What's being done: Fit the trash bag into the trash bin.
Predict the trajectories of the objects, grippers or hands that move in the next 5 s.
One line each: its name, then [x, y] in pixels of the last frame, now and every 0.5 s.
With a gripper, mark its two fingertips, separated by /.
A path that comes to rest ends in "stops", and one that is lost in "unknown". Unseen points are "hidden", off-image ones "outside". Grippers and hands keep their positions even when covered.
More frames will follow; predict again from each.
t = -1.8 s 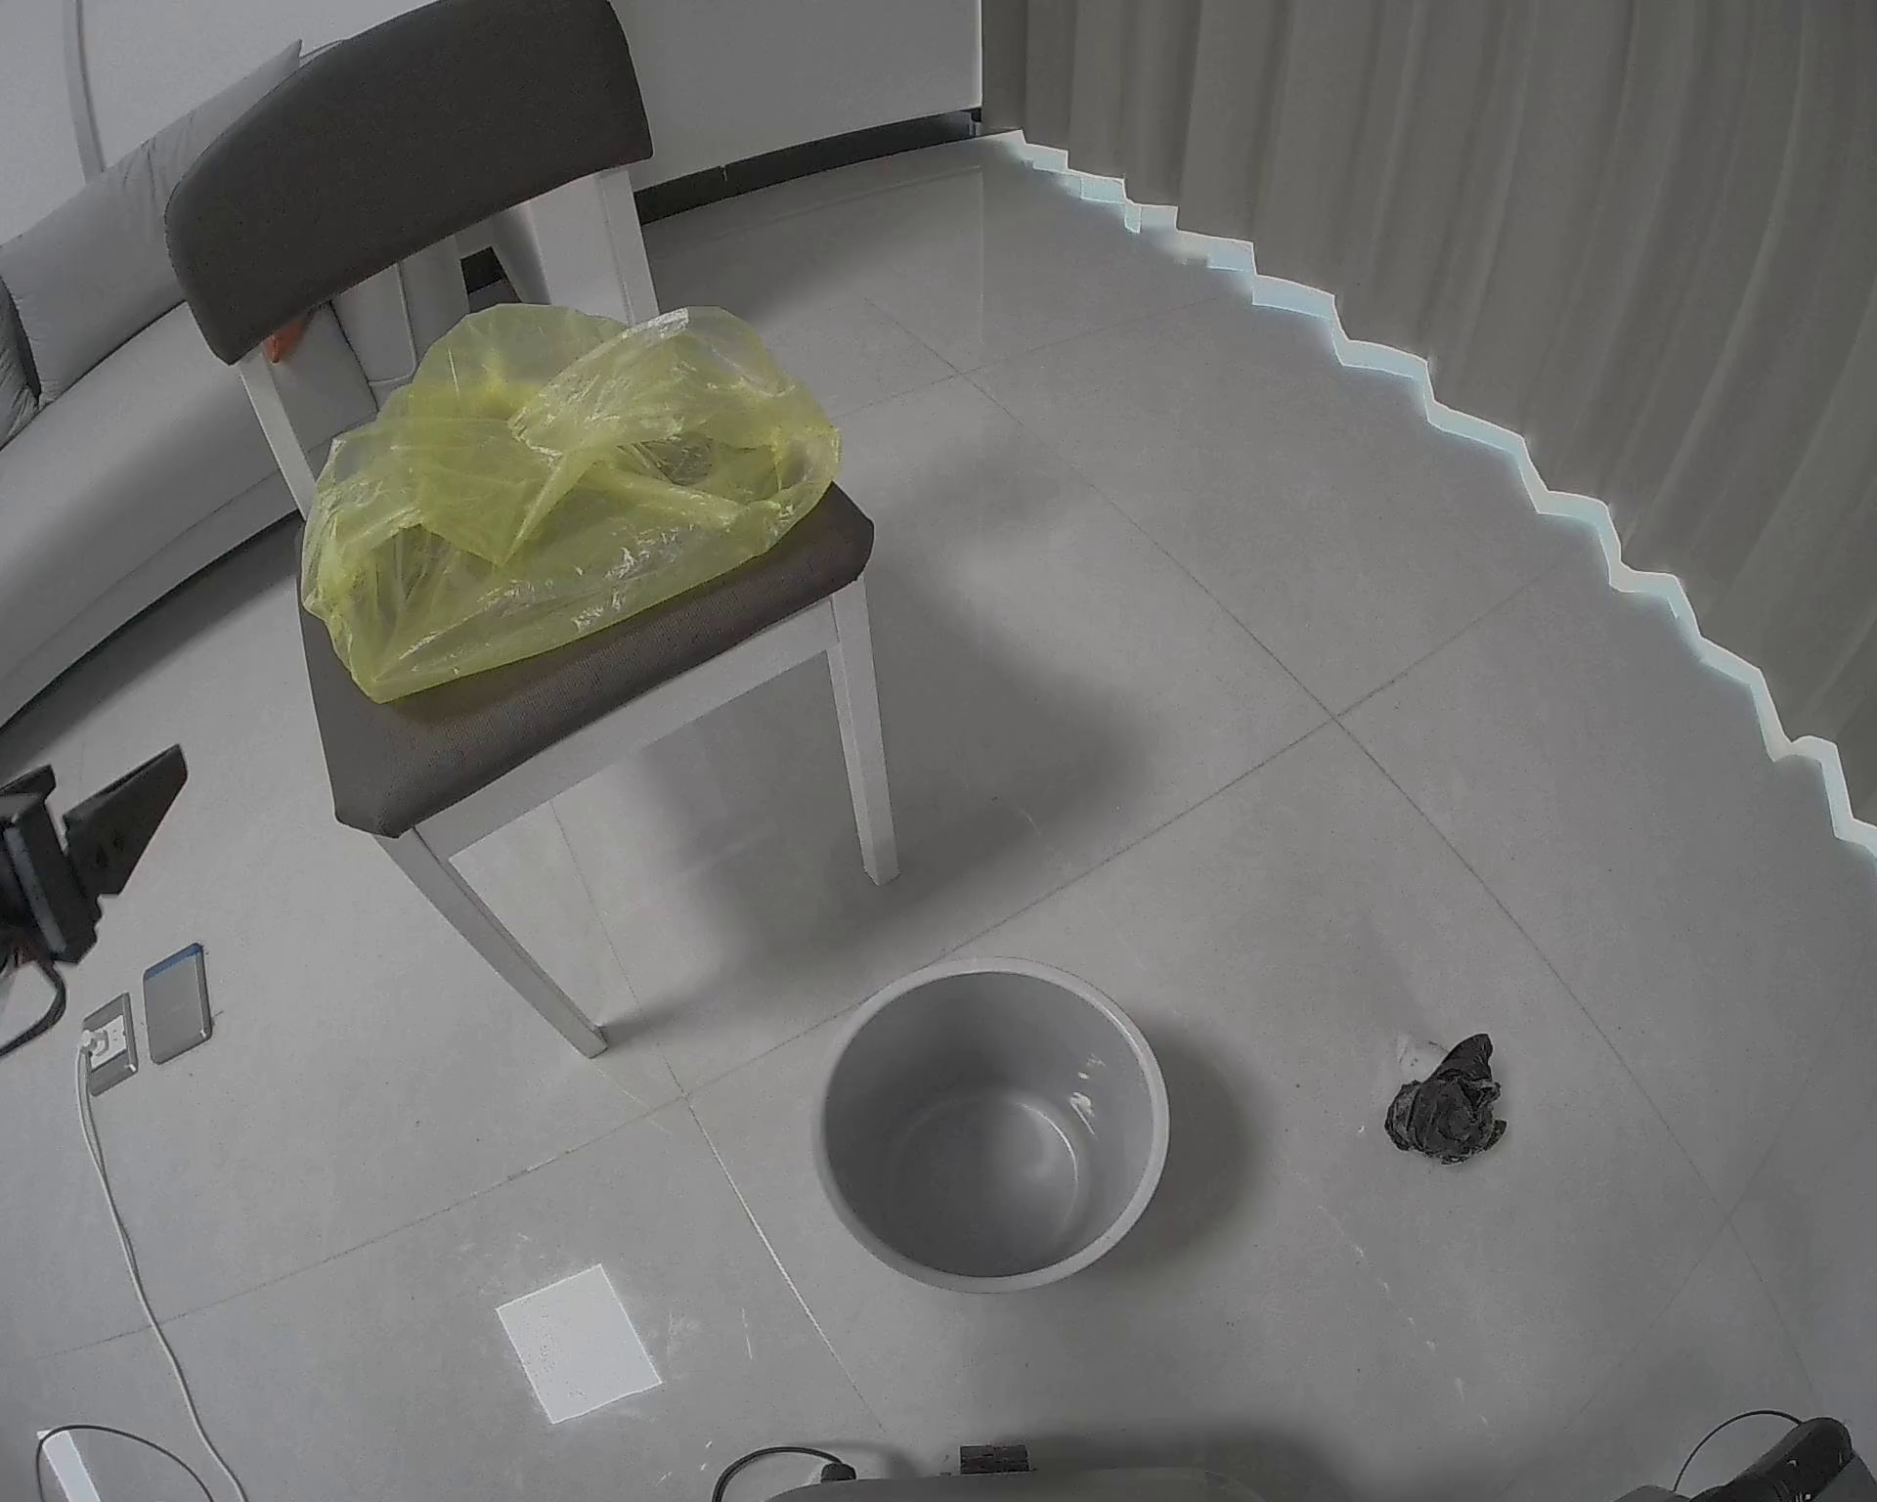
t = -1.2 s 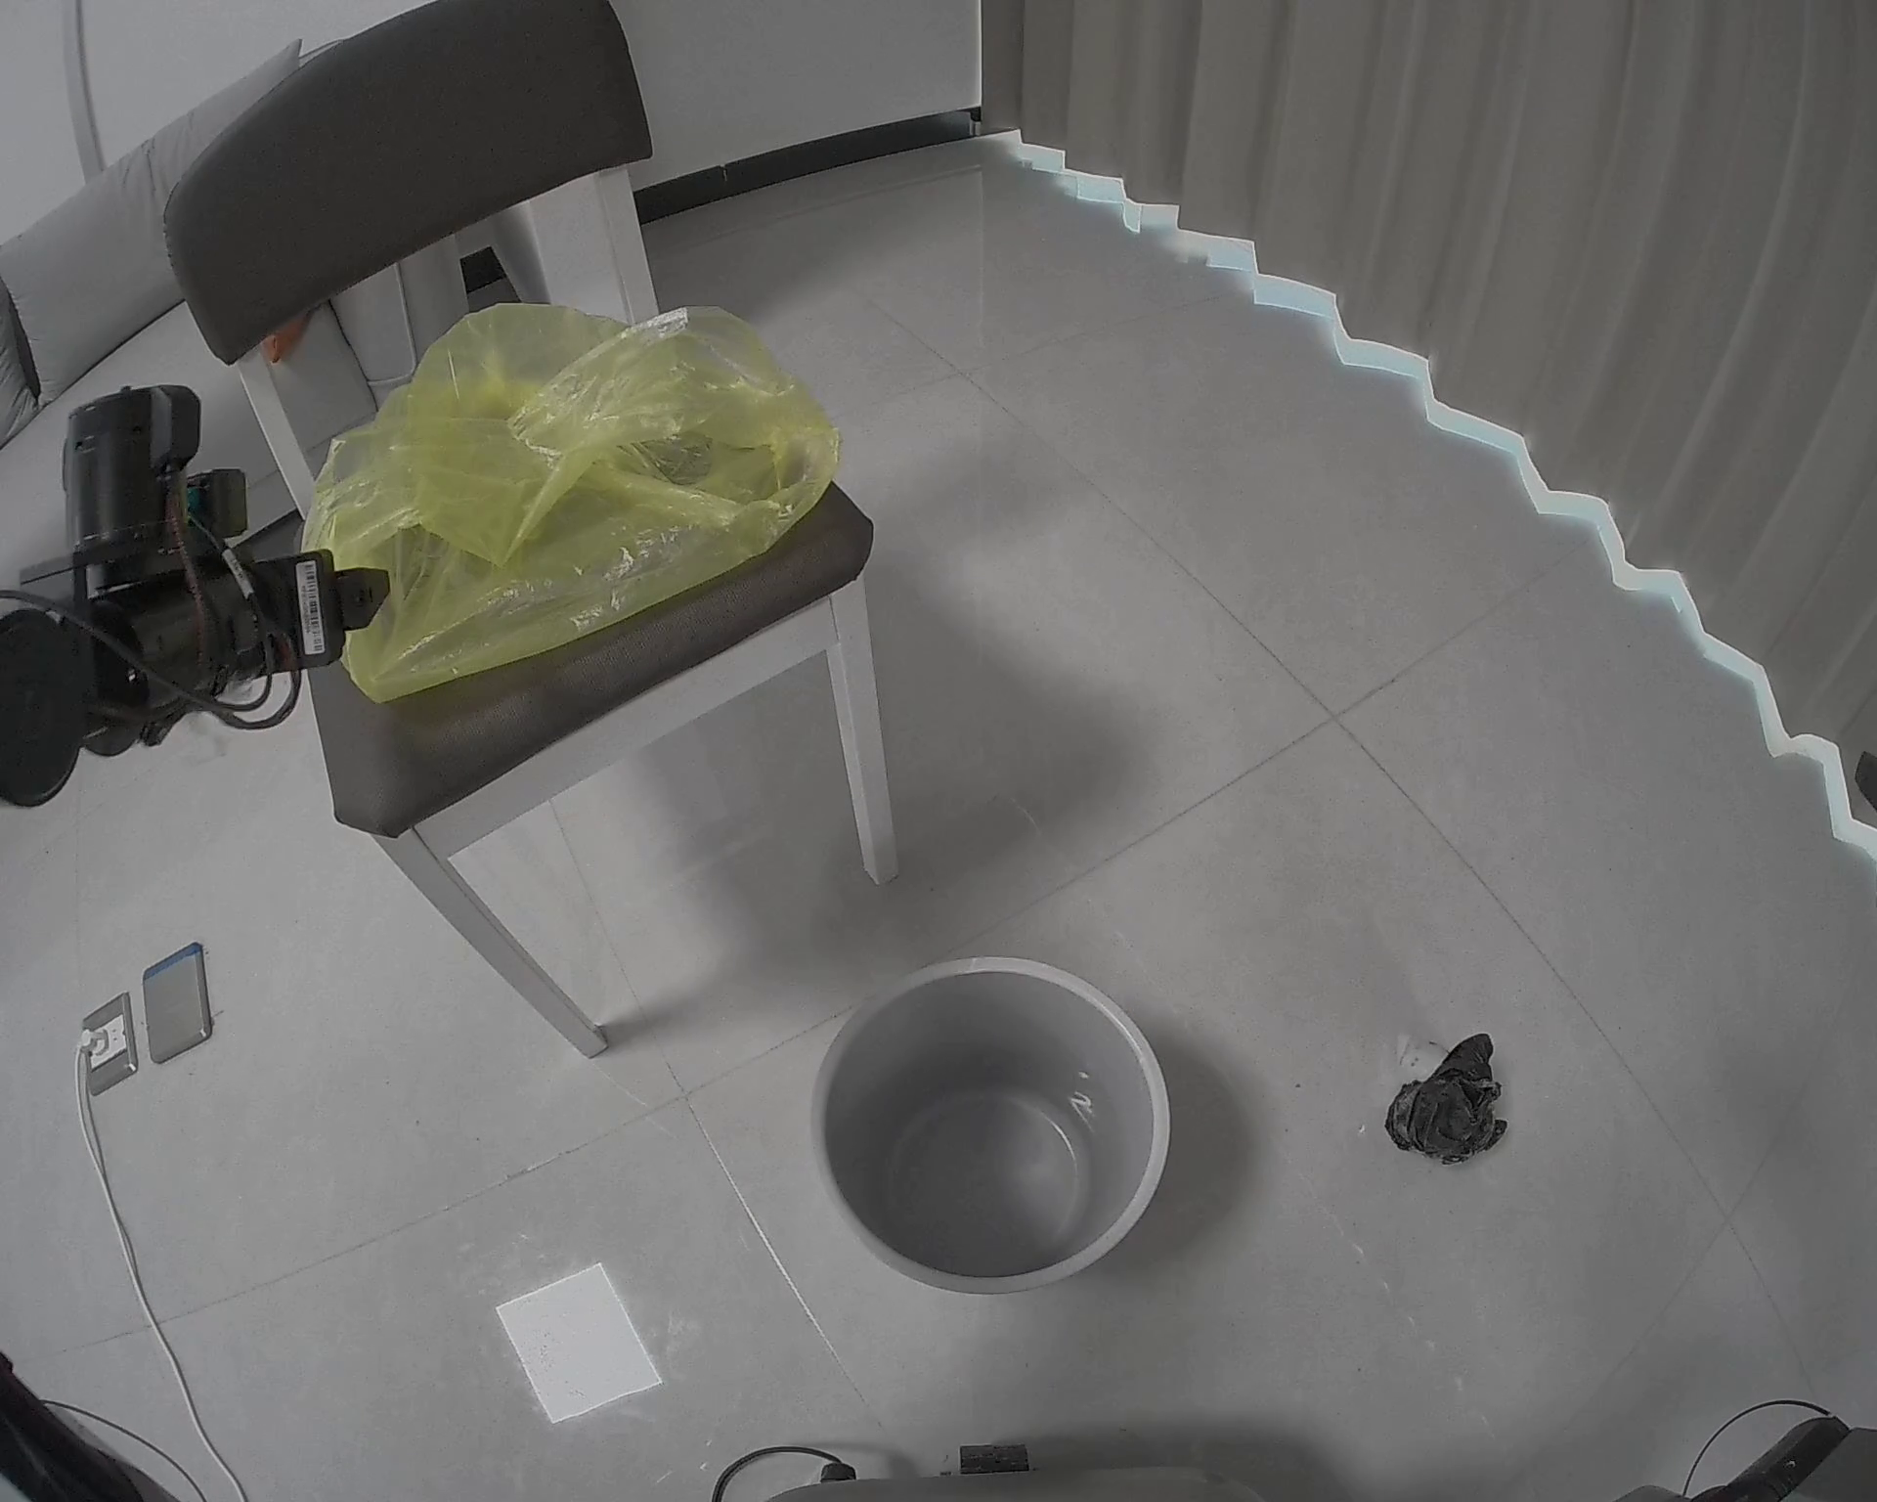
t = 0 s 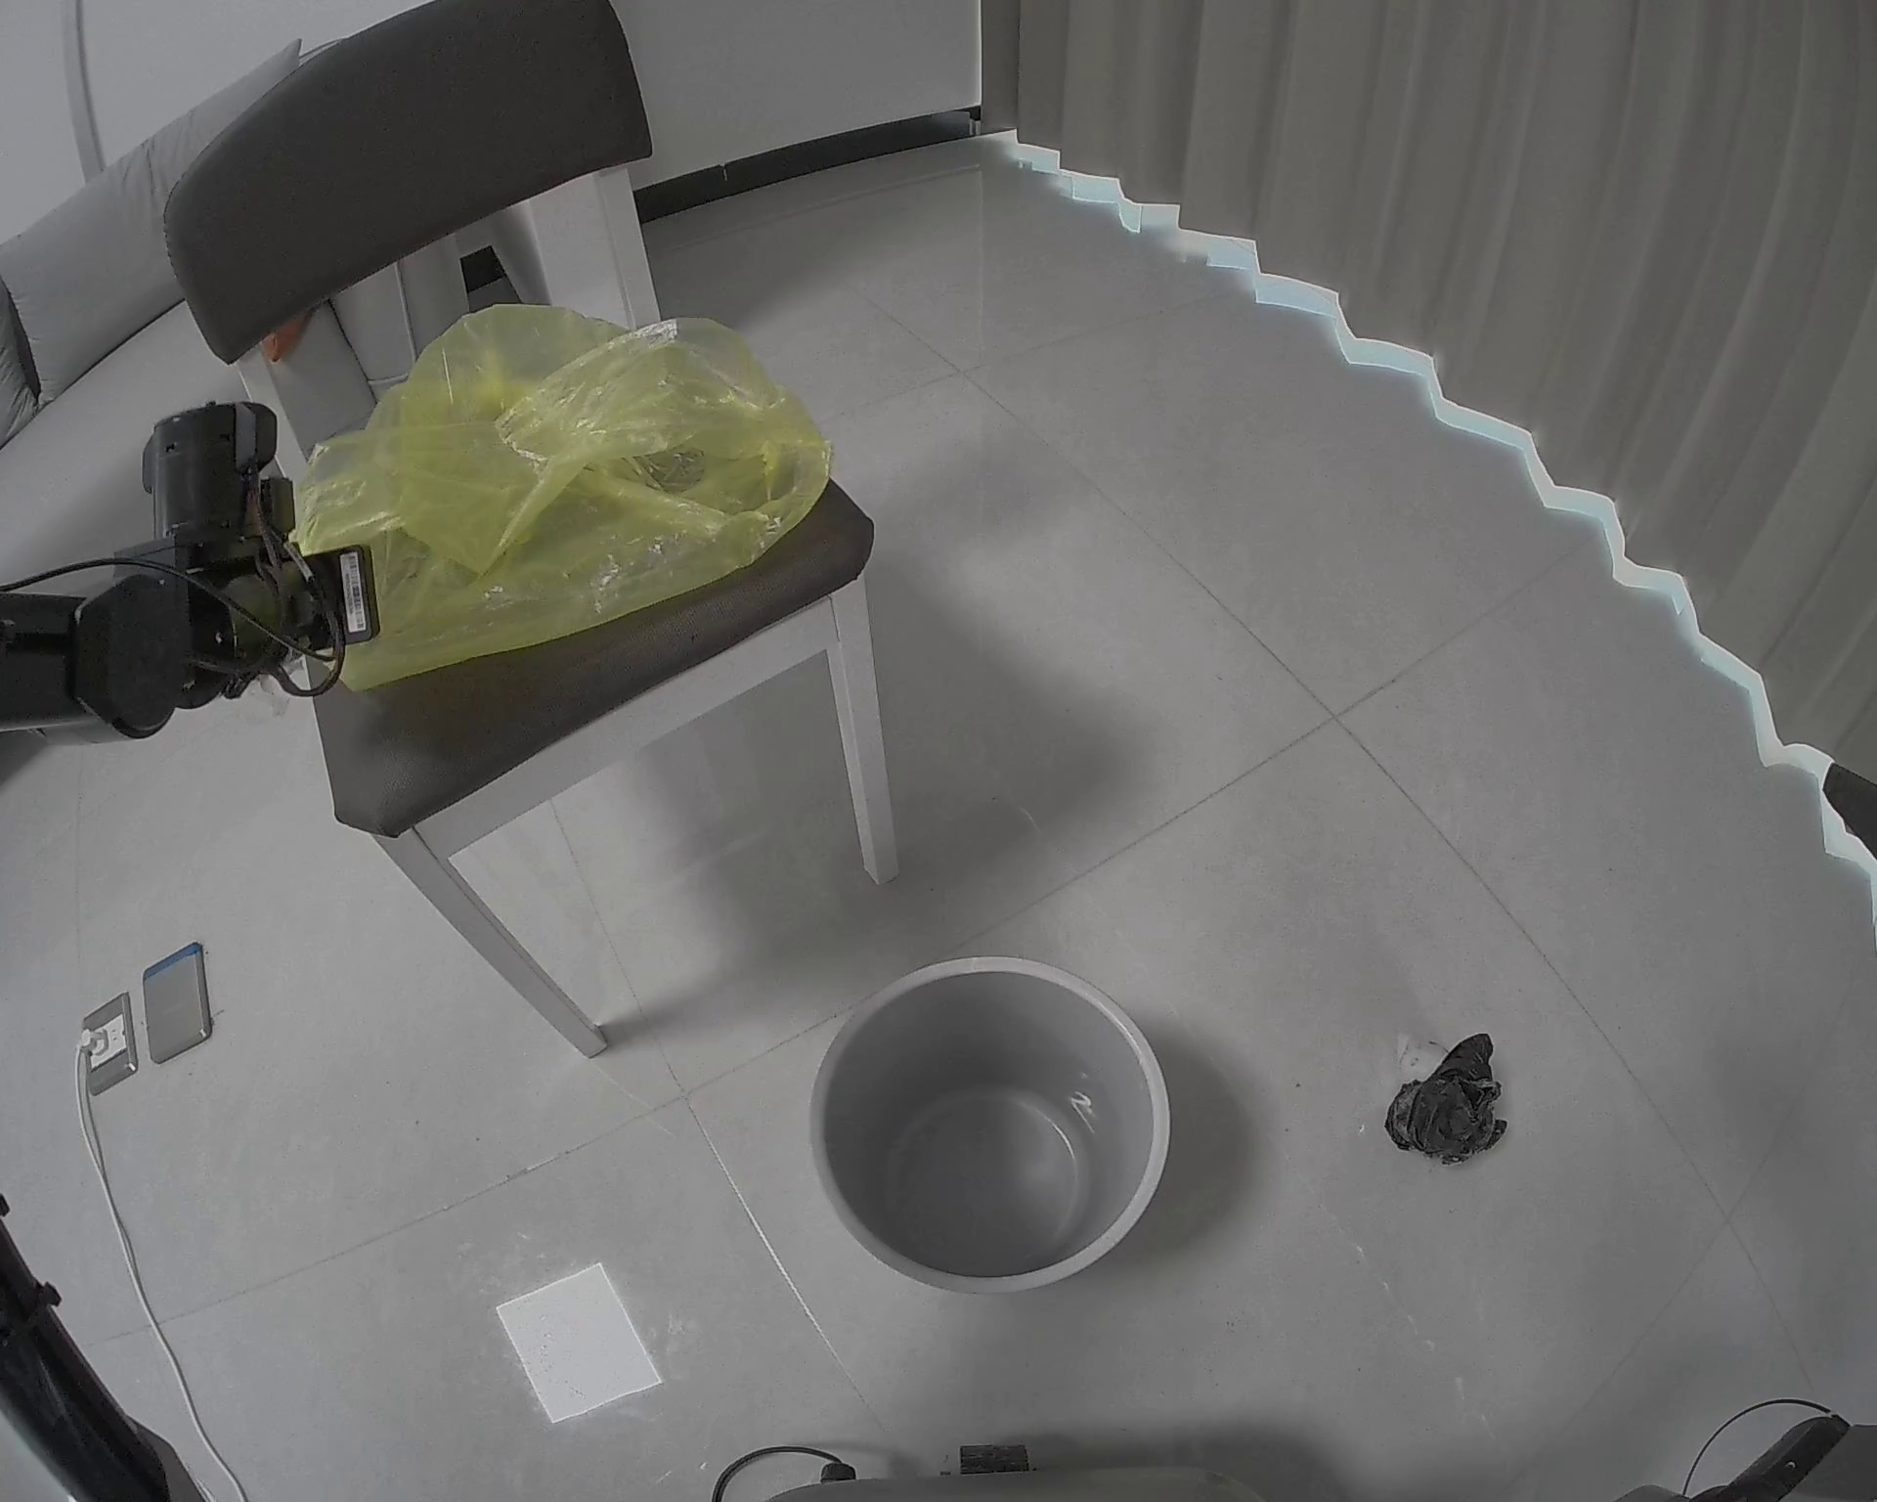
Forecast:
yellow plastic trash bag: [551, 496] [560, 420] [619, 537] [922, 615] [1025, 654] [1033, 686] [1020, 687] [1003, 680] [993, 627] [1024, 568] [1100, 811]
robot's left gripper: [338, 595]/[344, 594] [370, 434]/[378, 435] [527, 374]/[534, 383] [690, 519]/[697, 533] [801, 548]/[809, 563] [861, 463]/[870, 478] [856, 429]/[866, 442] [809, 349]/[818, 360] [800, 251]/[810, 261] [698, 186]/[709, 189] [755, 687]/[767, 689]
robot's right gripper: [1836, 768]/outside [1815, 726]/outside [1739, 622]/[1814, 598] [1598, 455]/[1694, 462] [1452, 511]/[1564, 505] [1370, 698]/[1485, 669] [1344, 795]/[1456, 752] [1362, 895]/[1465, 834] [1396, 882]/[1401, 879] [1459, 766]/[1463, 764] [1497, 746]/[1502, 746]

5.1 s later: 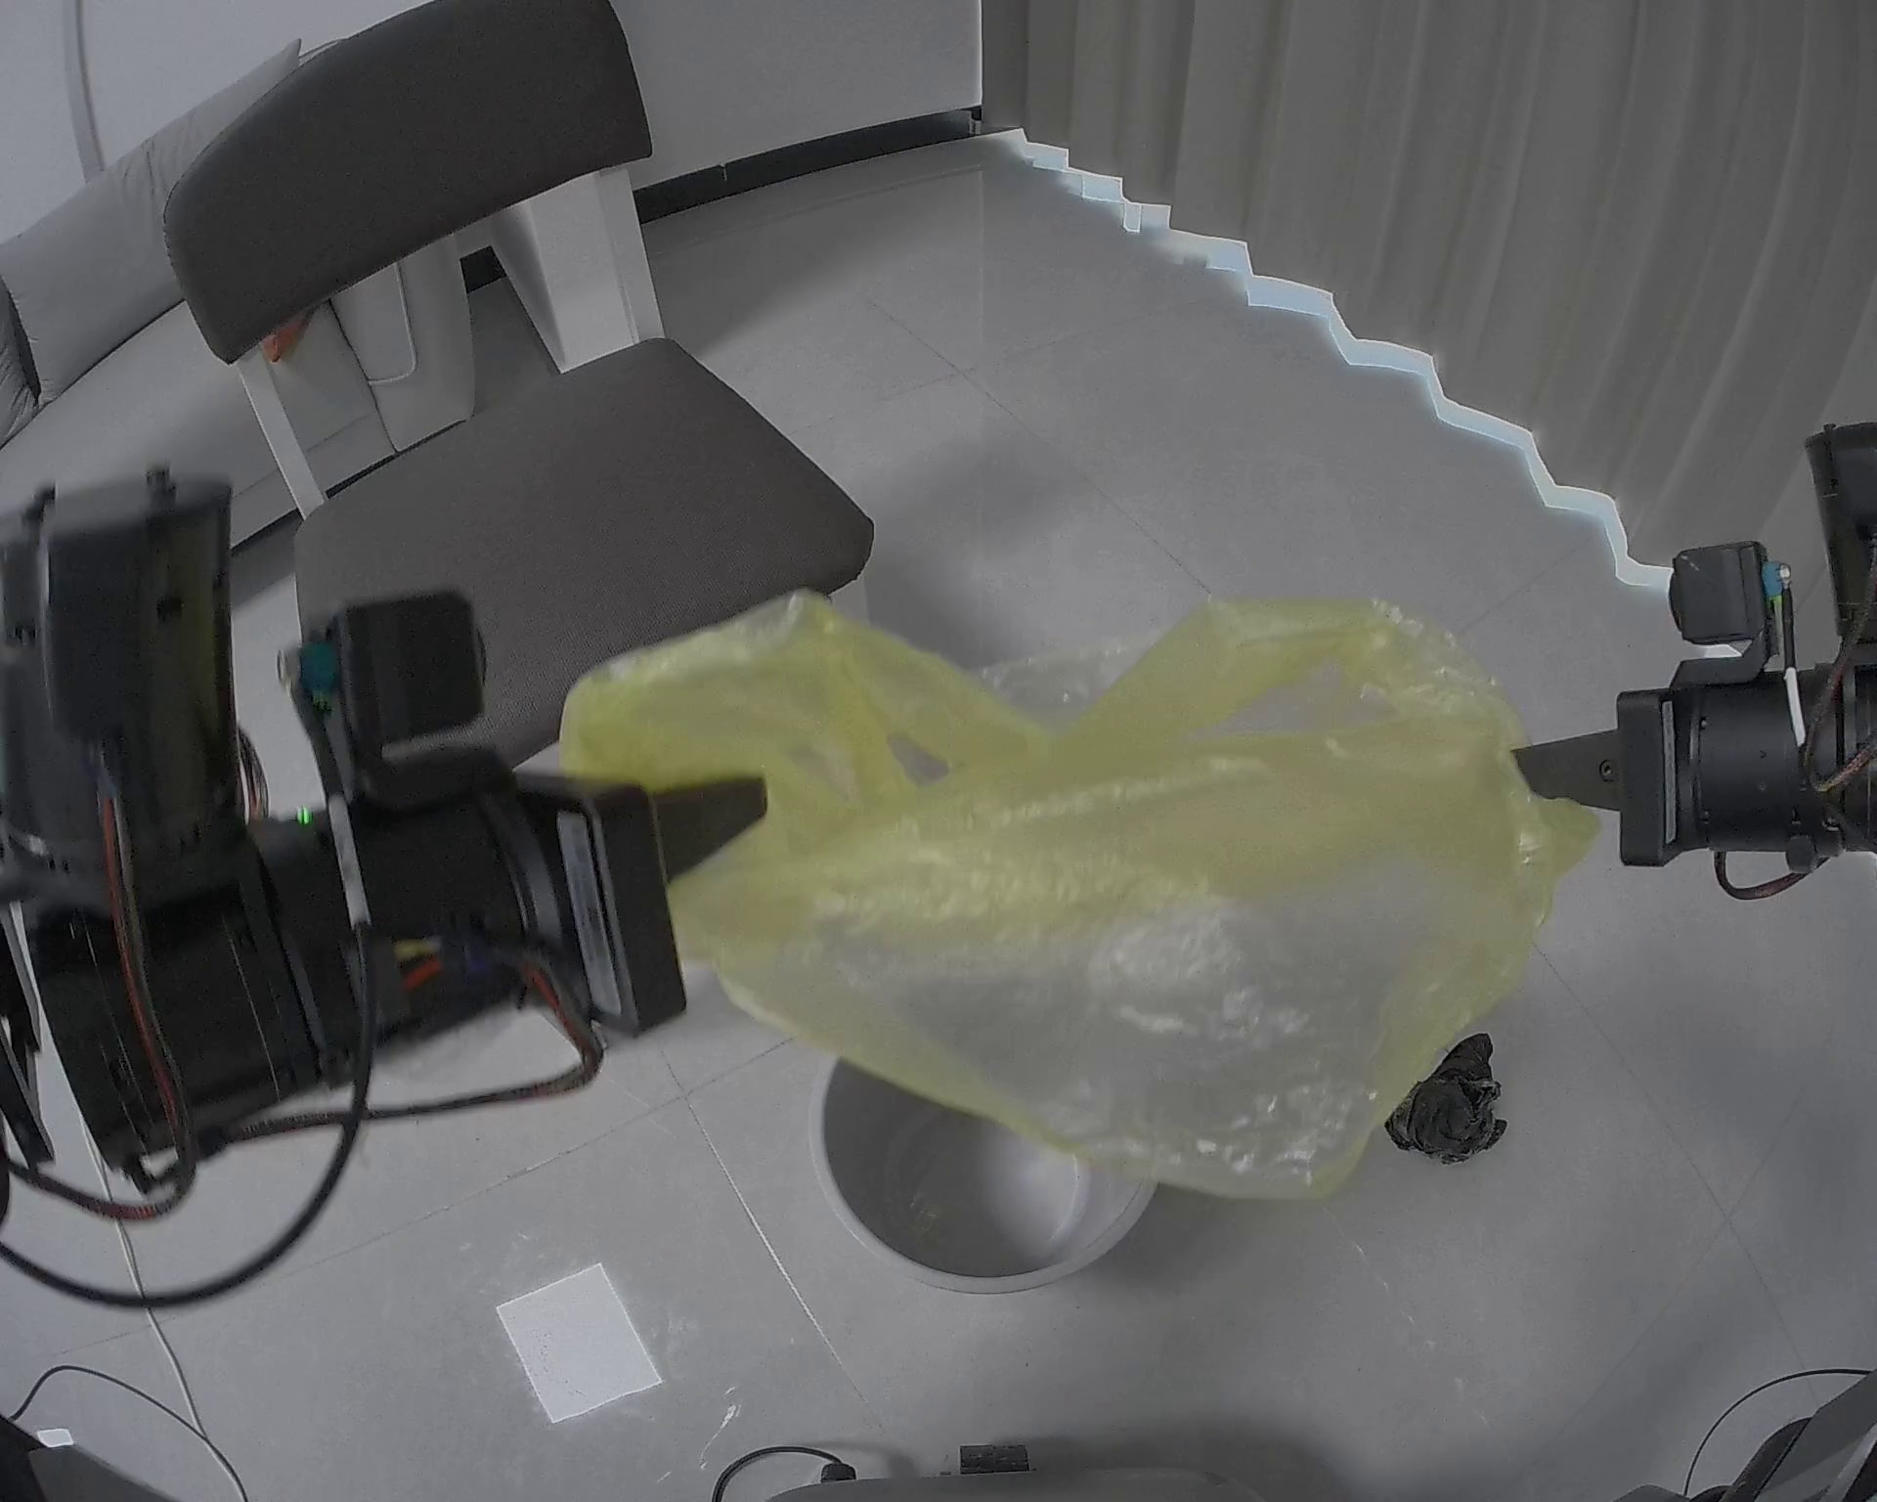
yellow plastic trash bag: [1117, 874] [1099, 1049] [1082, 1103] [1044, 1159] [1024, 1191] [1018, 1185] [1015, 1188] [1009, 1200] [998, 1192] stops
robot's left gripper: [750, 812]/[762, 813] [790, 934]/[800, 933] [868, 1045]/[876, 1044] [844, 1106]/[851, 1106] [817, 1184]/[824, 1185] [832, 1163]/[838, 1165] [816, 1154]/[822, 1156] [809, 1162]/[816, 1164] [750, 1144]/[881, 1182] [756, 1148]/[891, 1188] [744, 1160]/[878, 1199]
robot's right gripper: [1486, 767]/[1491, 766] [1377, 934]/[1383, 931] [1280, 994]/[1286, 992] [1233, 1072]/[1239, 1070] [1209, 1105]/[1214, 1103] [1199, 1109]/[1204, 1107] [1221, 1114]/[1226, 1112] [1211, 1155]/[1289, 1120] [1124, 1043]/[1237, 980] [1007, 1105]/[1105, 1005] [1014, 1137]/[1101, 1040]

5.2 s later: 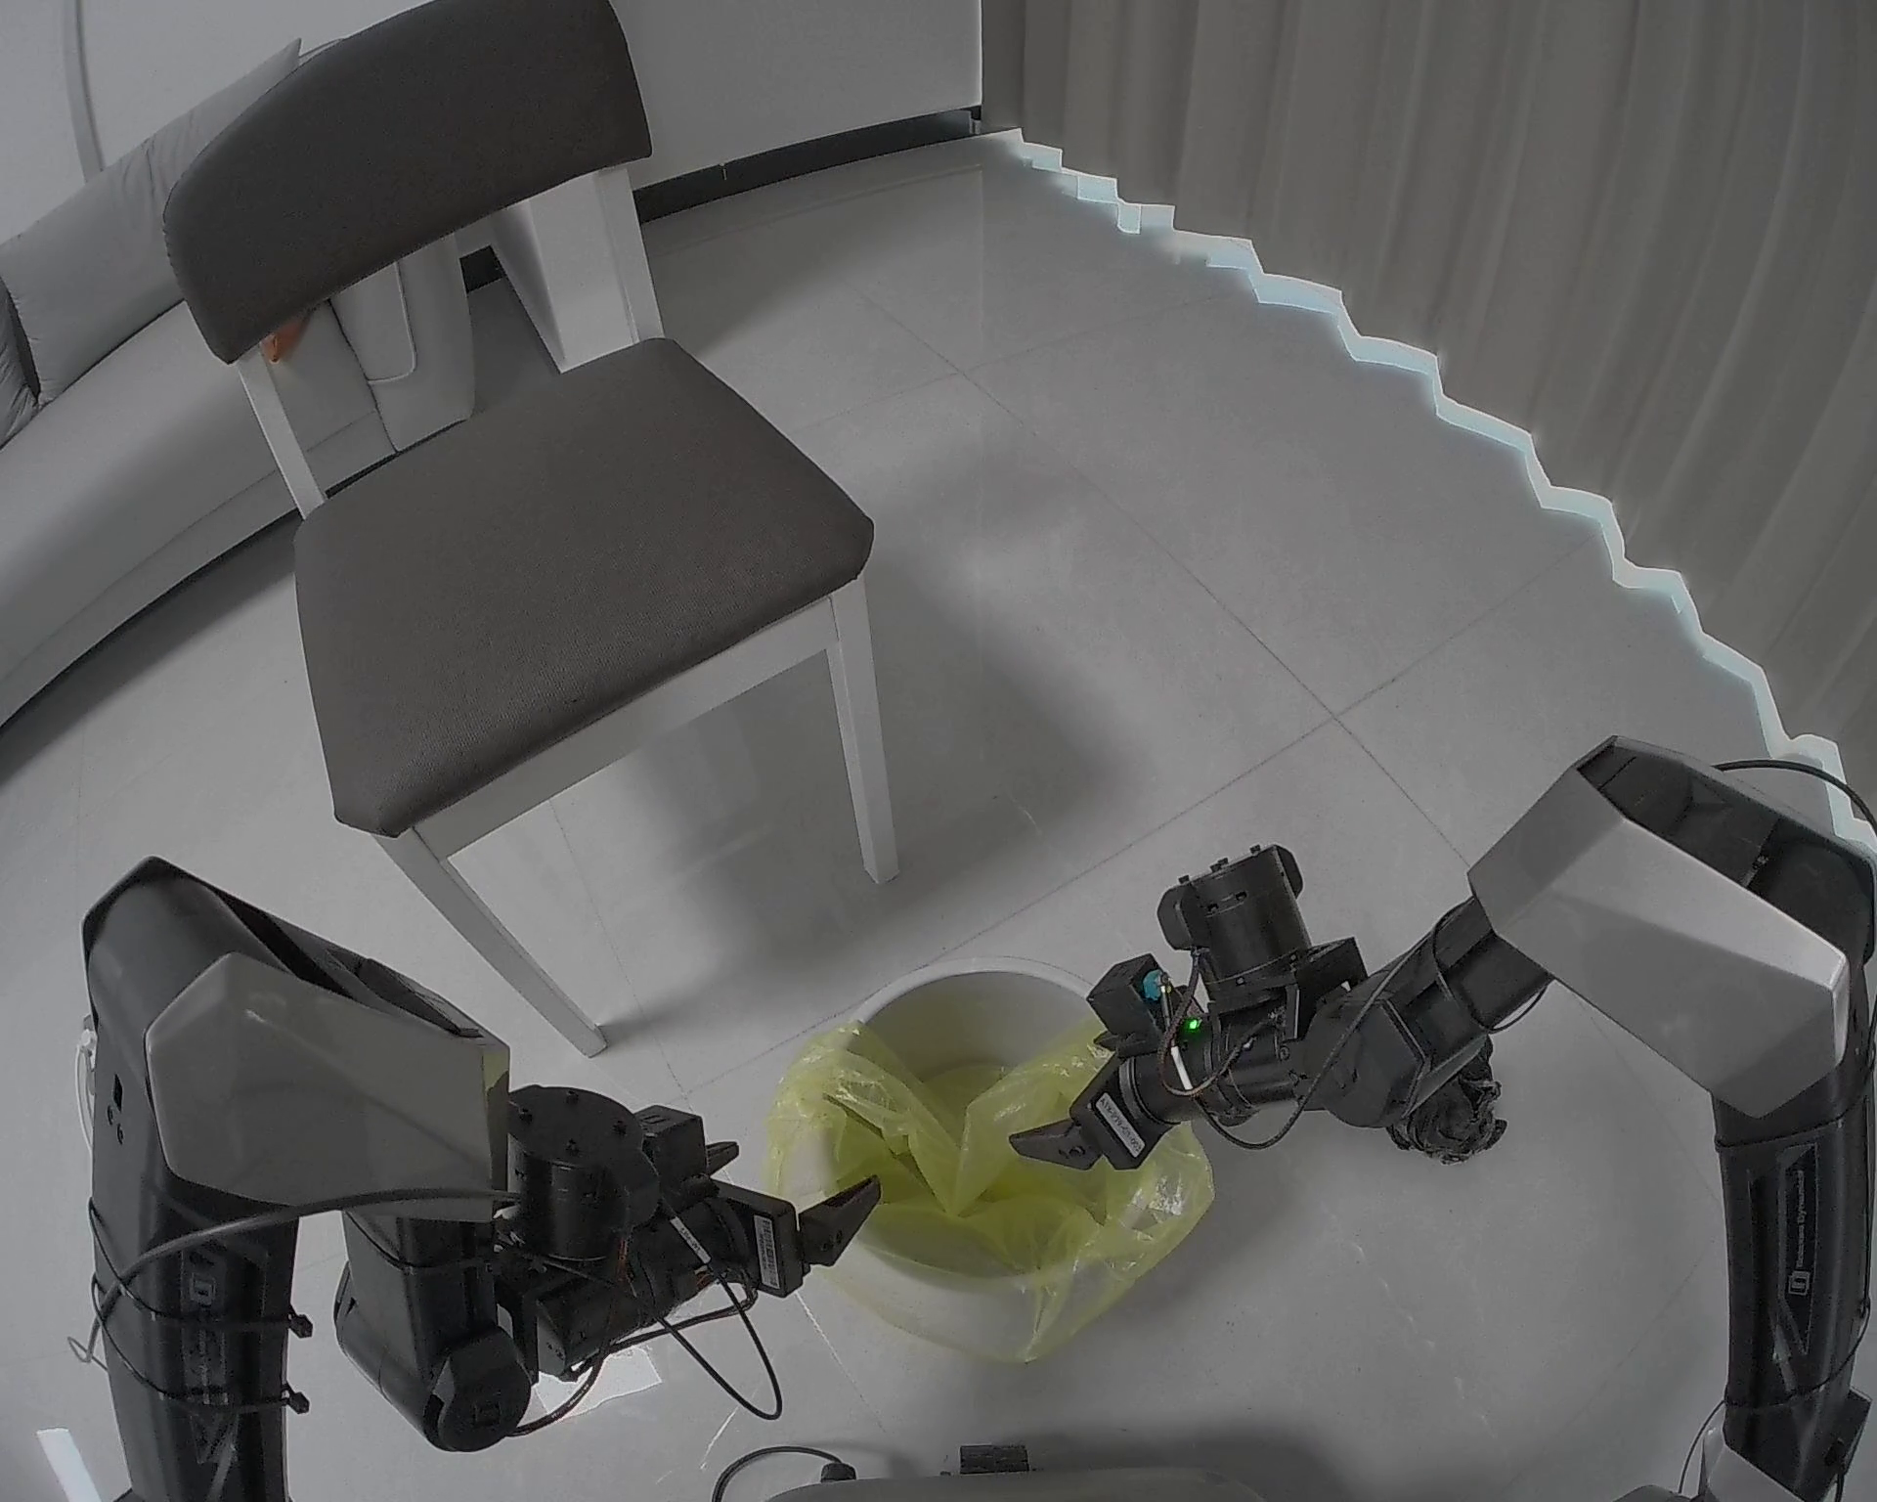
yellow plastic trash bag: [988, 1185] [988, 1185] [1003, 1137] [1004, 1087] [1002, 1069] [987, 1108] [991, 1107] [990, 1111] [988, 1115] stops
robot's left gripper: [739, 1157]/[874, 1196] [715, 1135]/[849, 1169] [638, 1093]/[770, 1113] [608, 1111]/[740, 1130] [596, 1108]/[730, 1127] [619, 1079]/[750, 1091] [668, 1051]/[793, 1057] [691, 1056]/[812, 1062] [718, 1073]/[831, 1081] [765, 1081]/[771, 1082] [755, 1078]/[760, 1078]
robot's right gripper: [1016, 1136]/[1098, 1046] [1068, 1066]/[1072, 1061] [1109, 930]/[1114, 926] [1137, 847]/[1142, 843] [1125, 807]/[1133, 802] [1076, 896]/[1172, 840] [1148, 1010]/[1246, 945] [1125, 1126]/[1225, 1045] [1169, 1113]/[1175, 1109] [1173, 1117]/[1179, 1112] [1193, 1133]/[1197, 1129]

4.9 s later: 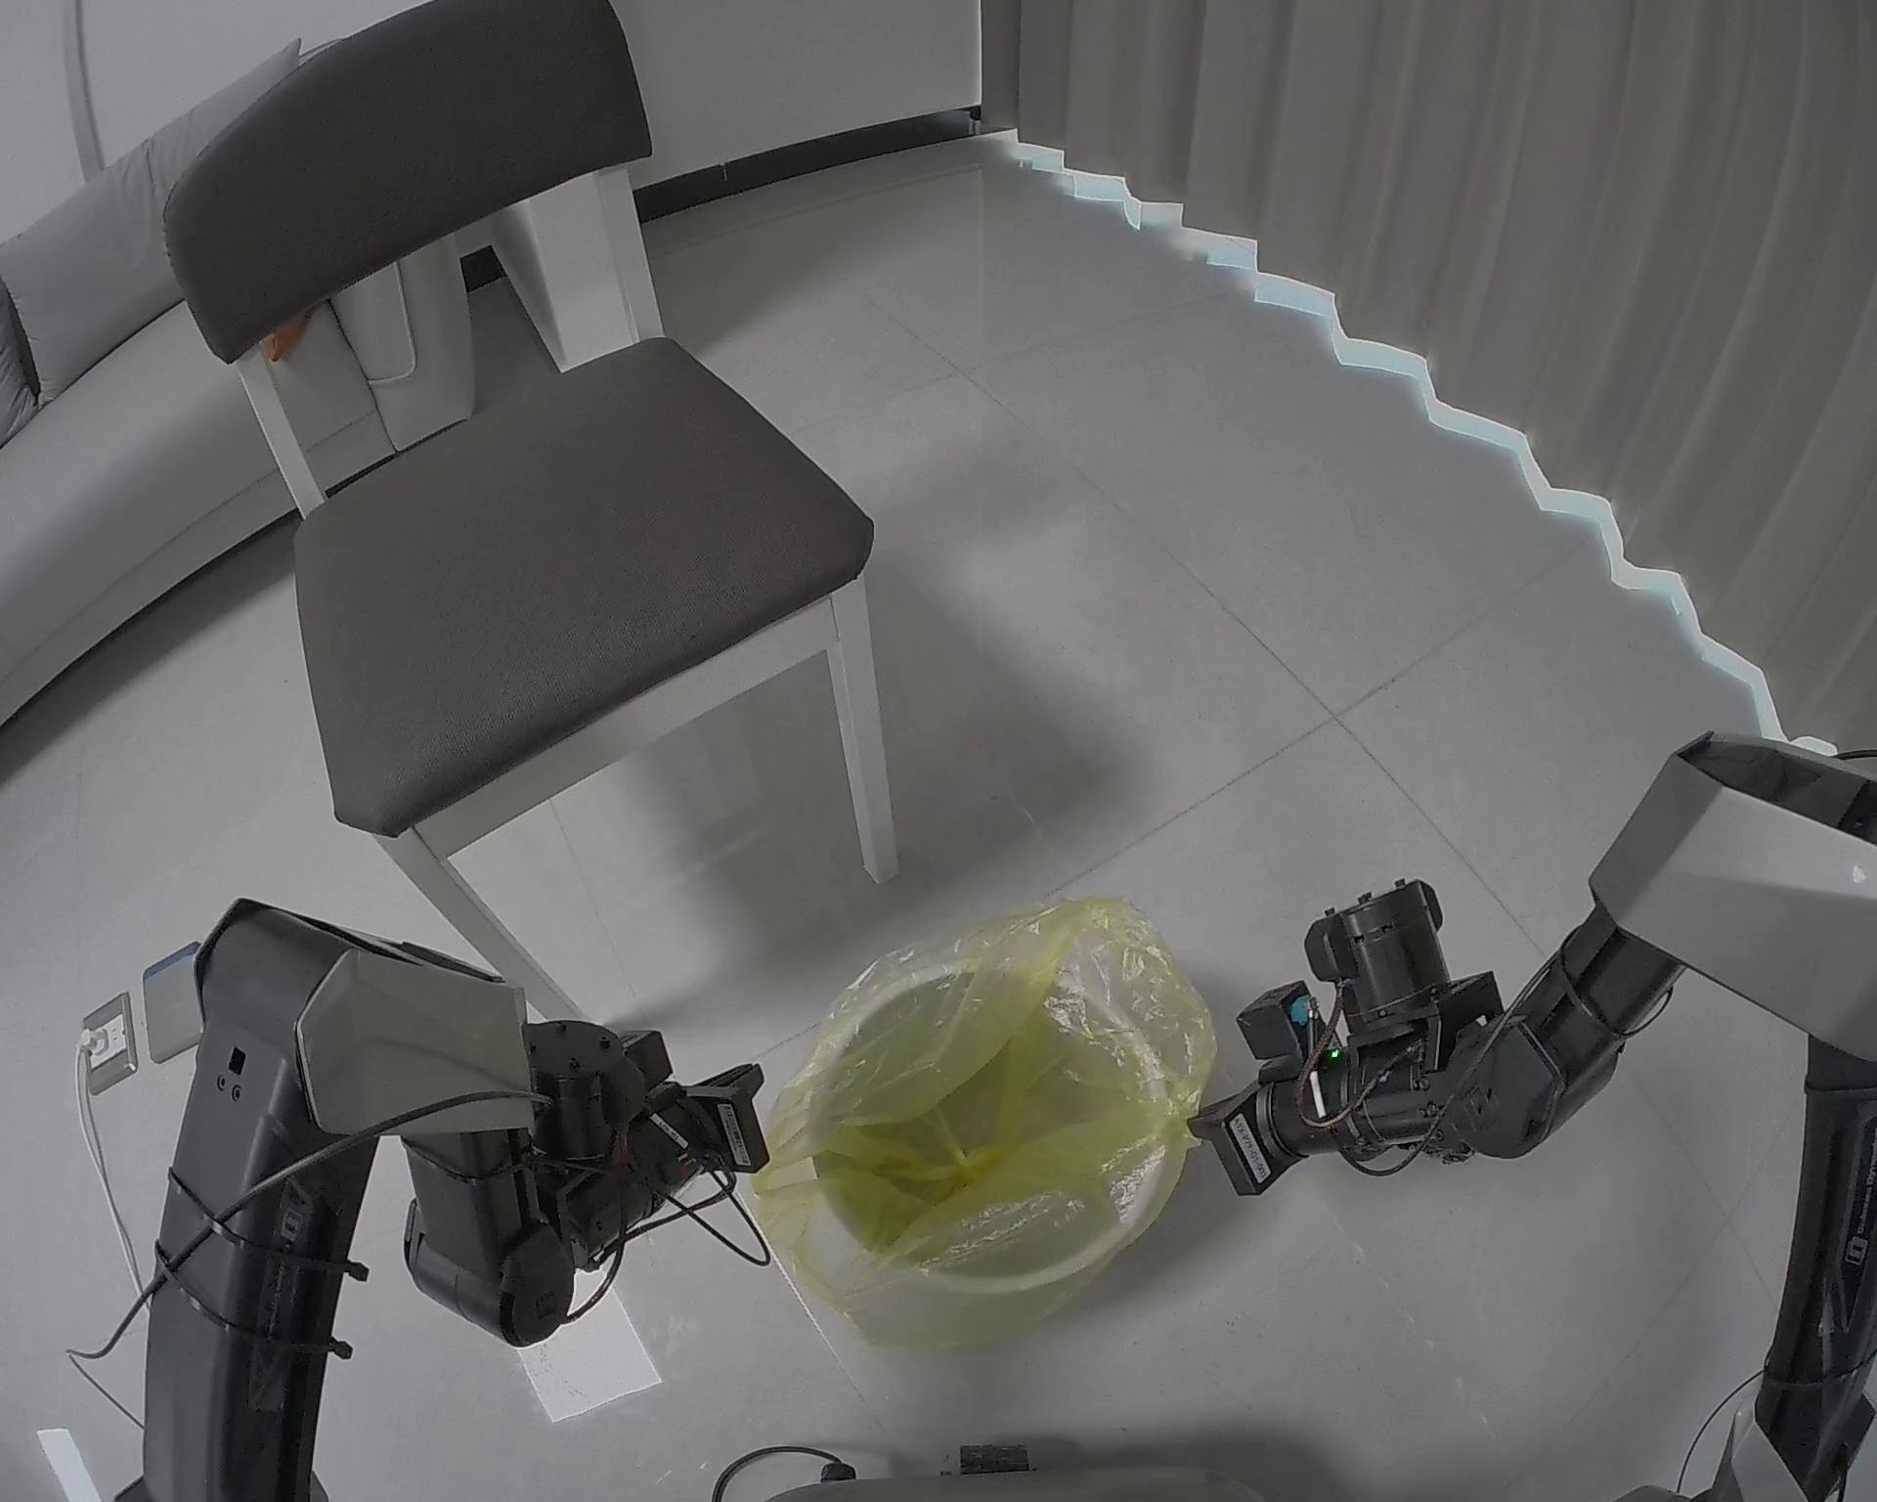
robot's left gripper: [756, 1077]/[762, 1078] [750, 1092]/[756, 1093] [758, 1078]/[764, 1079] [759, 1082]/[765, 1082] [747, 1085]/[754, 1085] [745, 1091]/[751, 1091] [754, 1113]/[761, 1113] [761, 1125]/[768, 1125] [764, 1105]/[770, 1106] [836, 1050]/[843, 1052] [901, 1099]/[907, 1101]
robot's right gripper: [1193, 1123]/[1198, 1119] [1173, 1184]/[1177, 1181] [1169, 1211]/[1254, 1134] [1129, 1086]/[1234, 1025] [1119, 1131]/[1222, 1073] [1177, 1138]/[1190, 1131] [1184, 1192]/[1189, 1188] [1170, 1185]/[1175, 1182] [1145, 1199]/[1244, 1129] [1183, 1150]/[1289, 1076] [1193, 1136]/[1301, 1063]

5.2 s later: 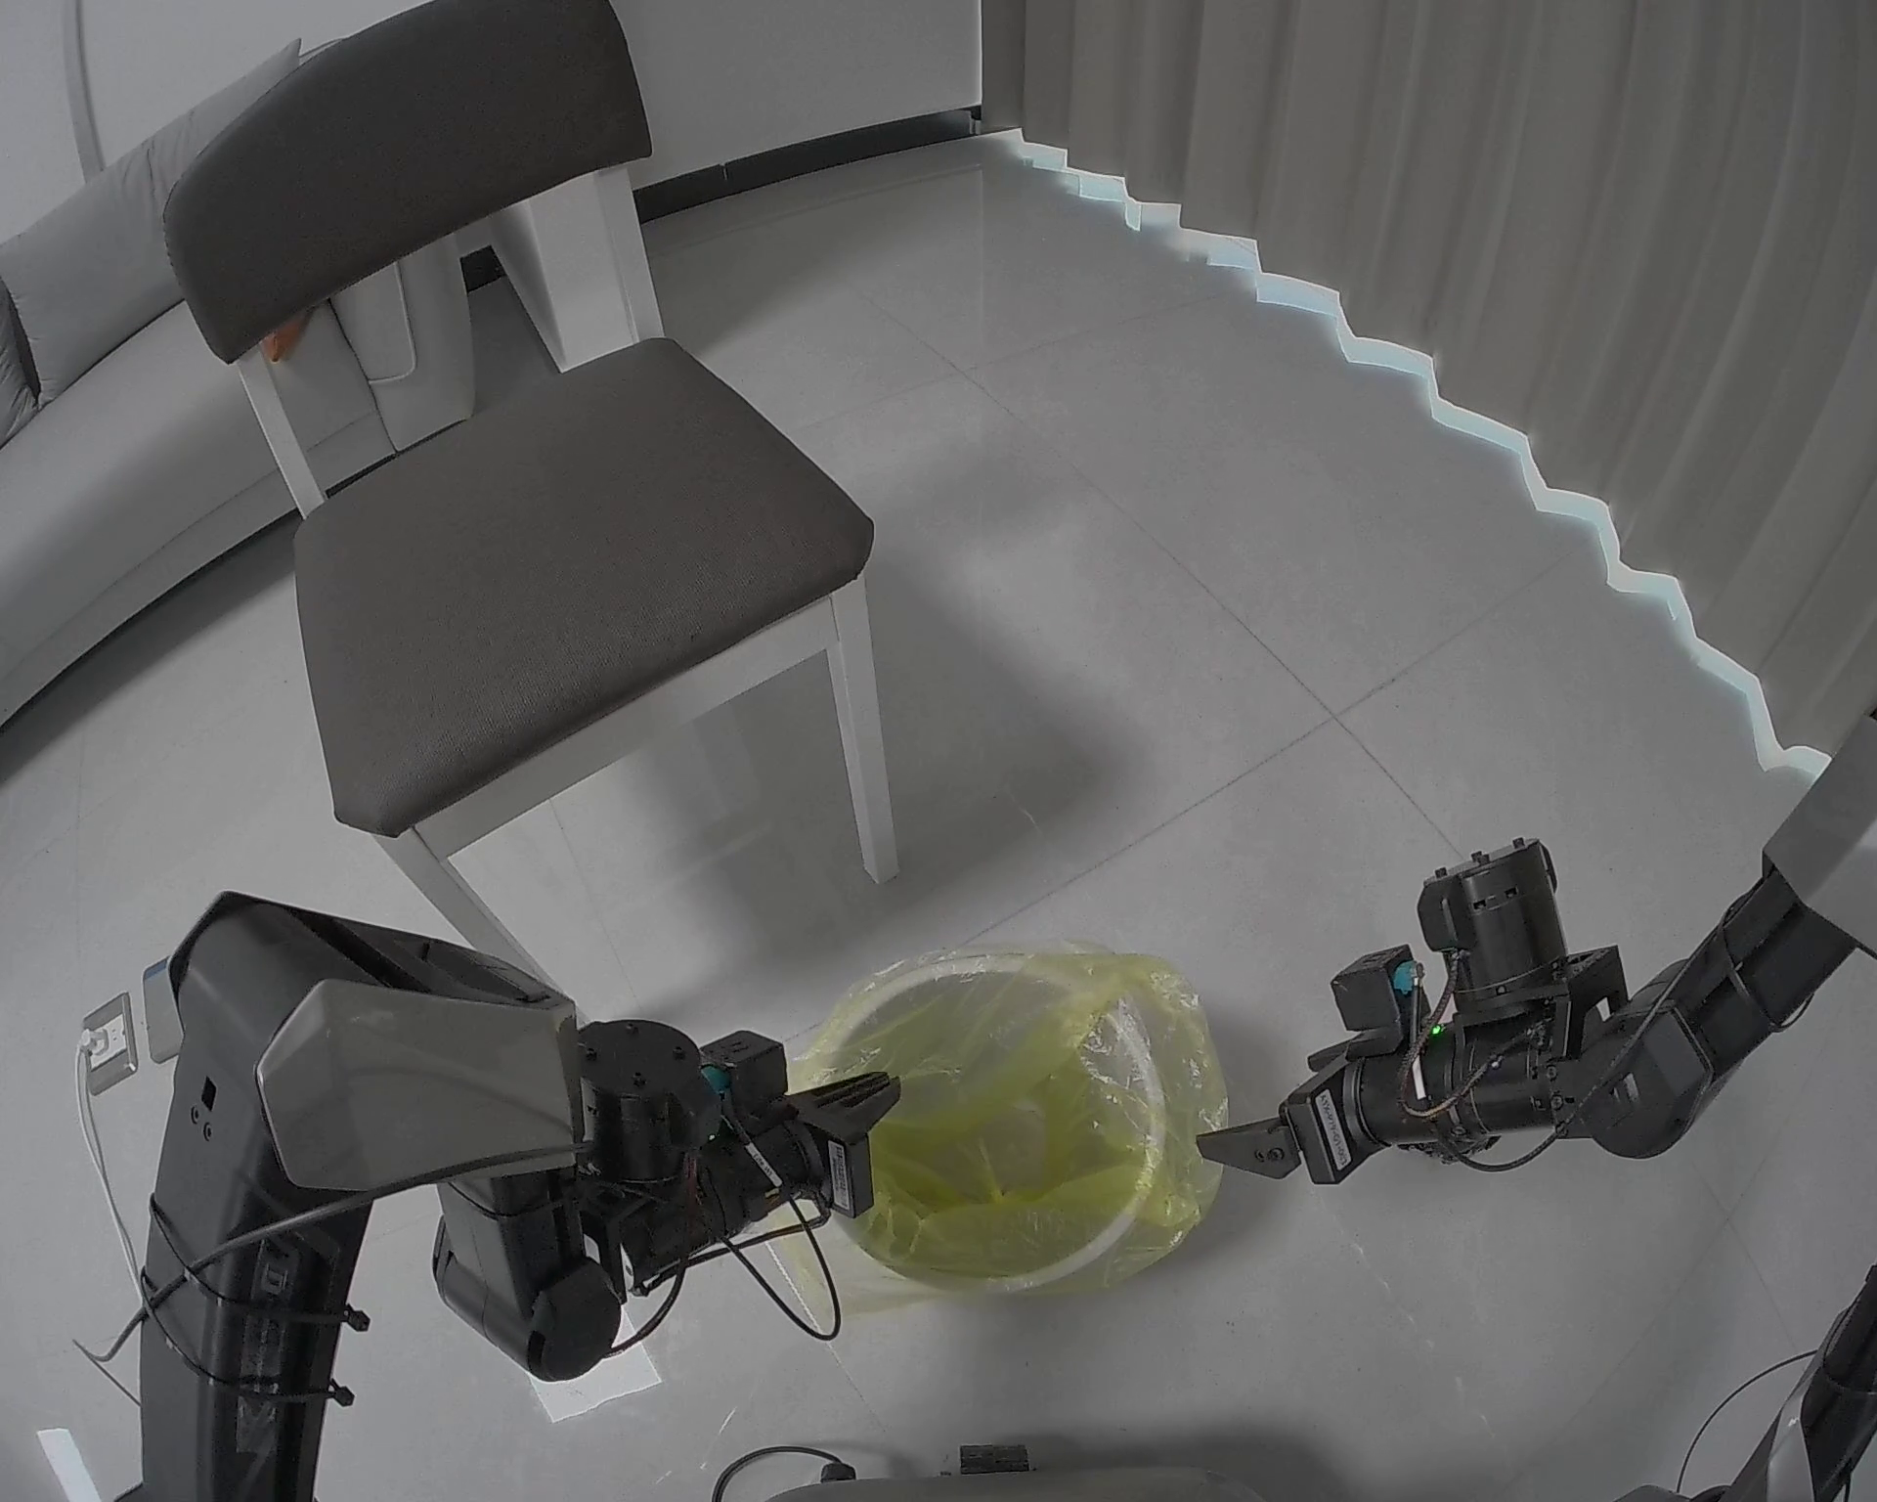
robot's left gripper: [887, 1087]/[897, 1091] [833, 1059]/[949, 1124] [851, 1056]/[891, 1075] [859, 1028]/[865, 1031] [850, 1002]/[856, 1004] [841, 1003]/[846, 1004] [833, 1019]/[839, 1020] [777, 1021]/[878, 1035] [717, 1042]/[825, 1056] [707, 1039]/[813, 1049] [757, 1056]/[864, 1066]
robot's right gripper: [1204, 1137]/[1311, 1064] [1211, 1136]/[1318, 1062] [1210, 1136]/[1317, 1062] [1211, 1141]/[1318, 1068] [1159, 1052]/[1264, 992] [1157, 1077]/[1259, 1020] [1165, 1085]/[1267, 1029] [1171, 1089]/[1272, 1034] [1119, 1107]/[1224, 1037] [1096, 1082]/[1203, 1011] [1124, 1086]/[1228, 1014]

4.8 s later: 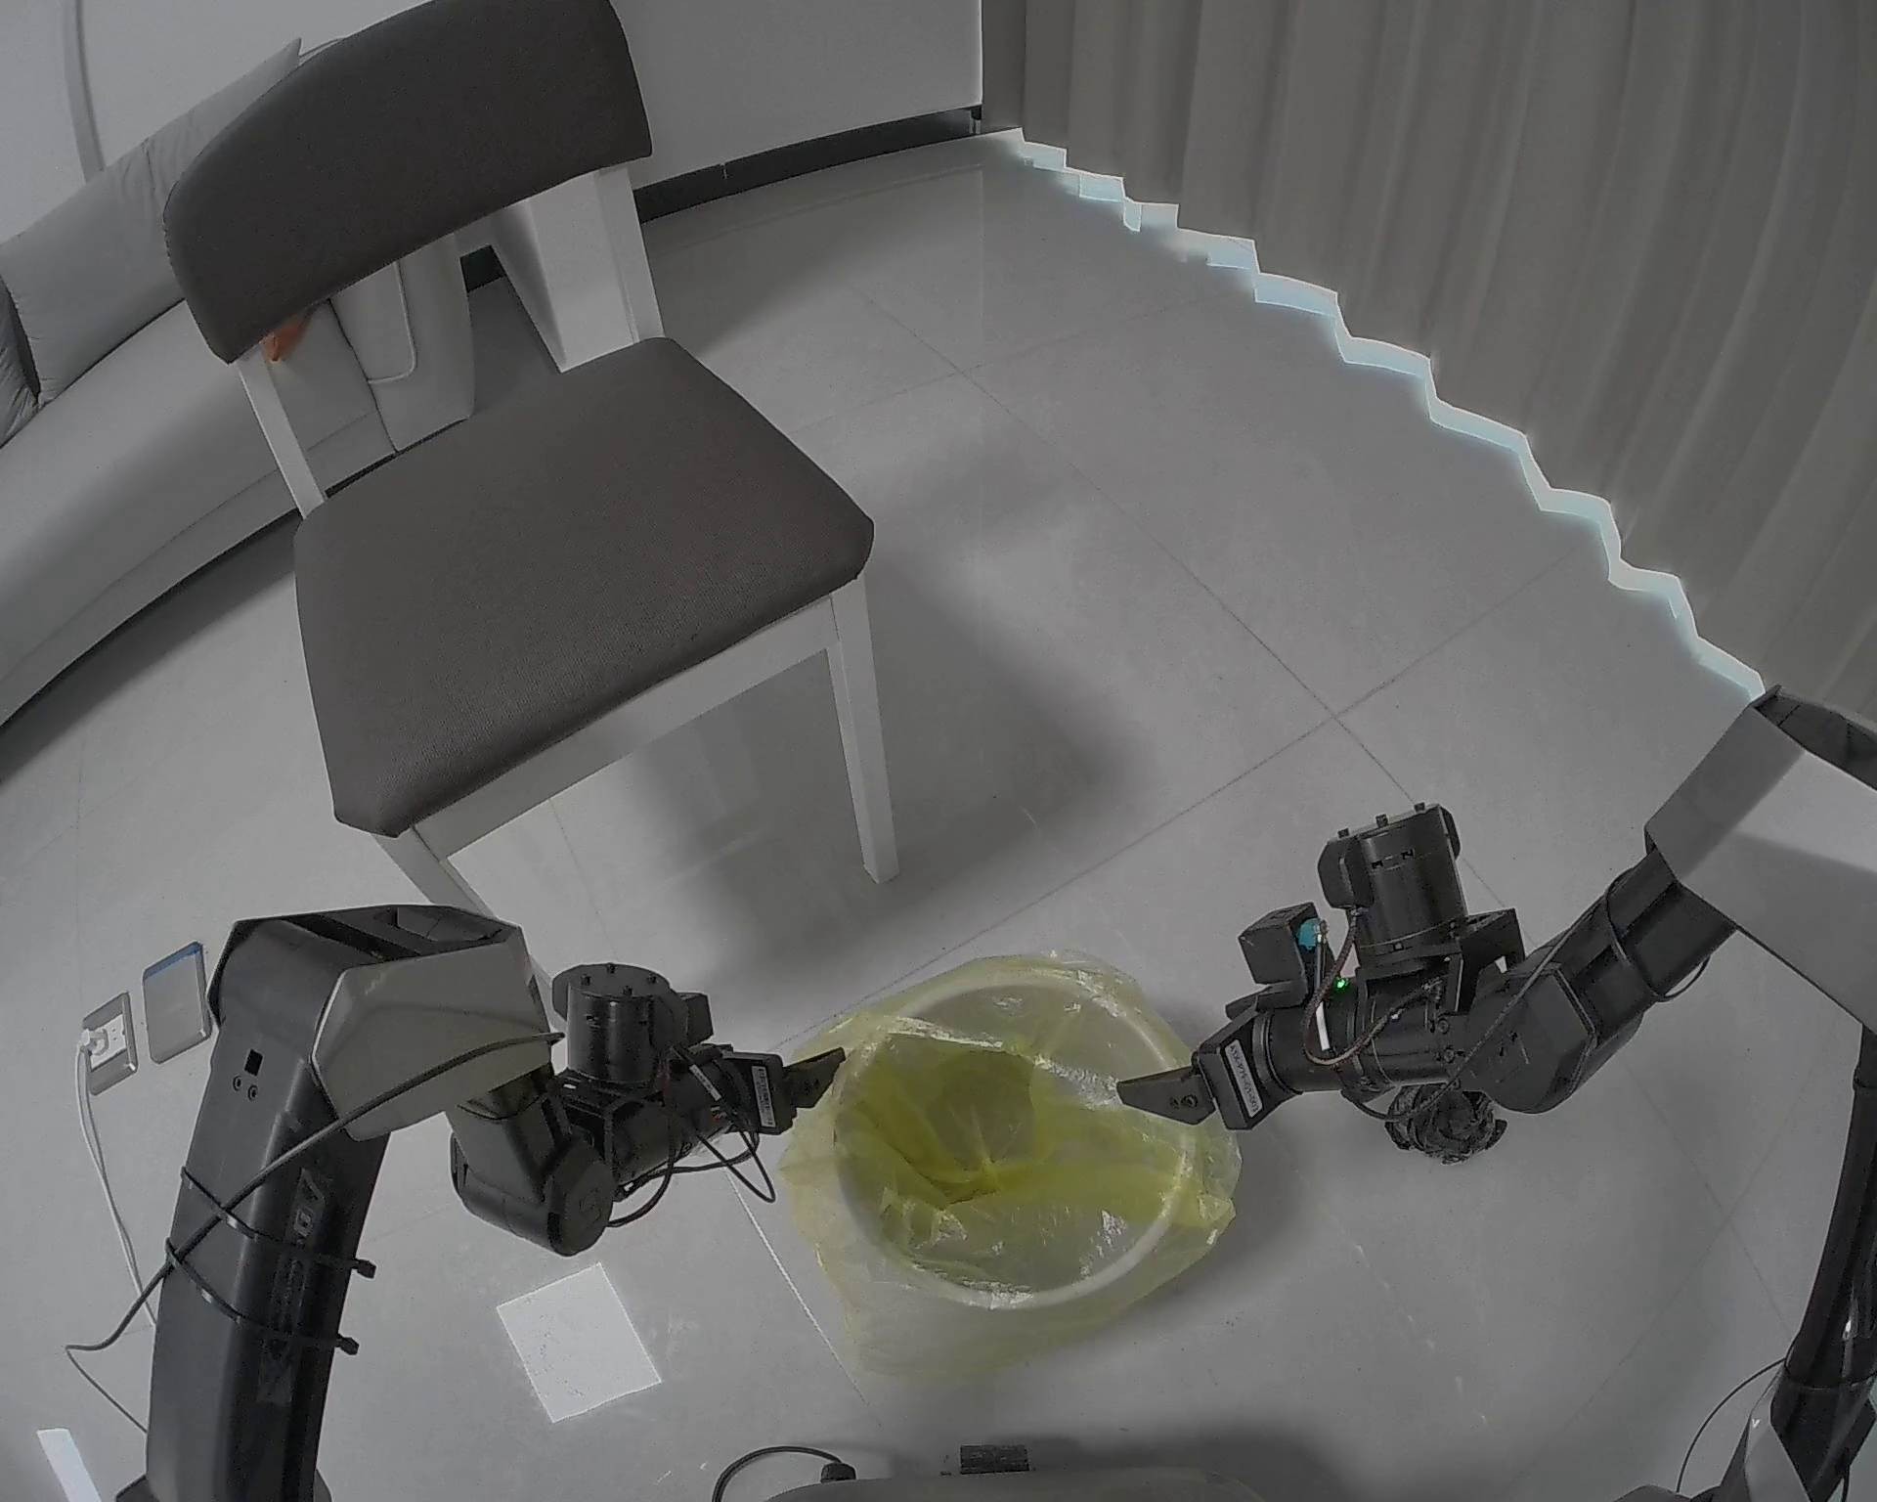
robot's left gripper: [735, 1054]/[841, 1063] [763, 1034]/[870, 1043] [704, 1030]/[806, 1030] [696, 1032]/[797, 1031] [742, 1038]/[849, 1042] [726, 1022]/[832, 1024] [713, 999]/[820, 1000] [721, 1005]/[826, 1003] [719, 1003]/[810, 1008] [694, 1017]/[784, 1021] [736, 1041]/[829, 1049]
robot's right gripper: [1125, 1084]/[1230, 1012] [1122, 1092]/[1226, 1018] [1052, 1151]/[1156, 1062] [982, 1248]/[1081, 1147] [962, 1277]/[1058, 1177] [951, 1332]/[1045, 1230] [892, 1364]/[985, 1254] [931, 1171]/[1032, 1089] [975, 1183]/[1069, 1100] [952, 1255]/[1038, 1157] [930, 1294]/[1014, 1188]

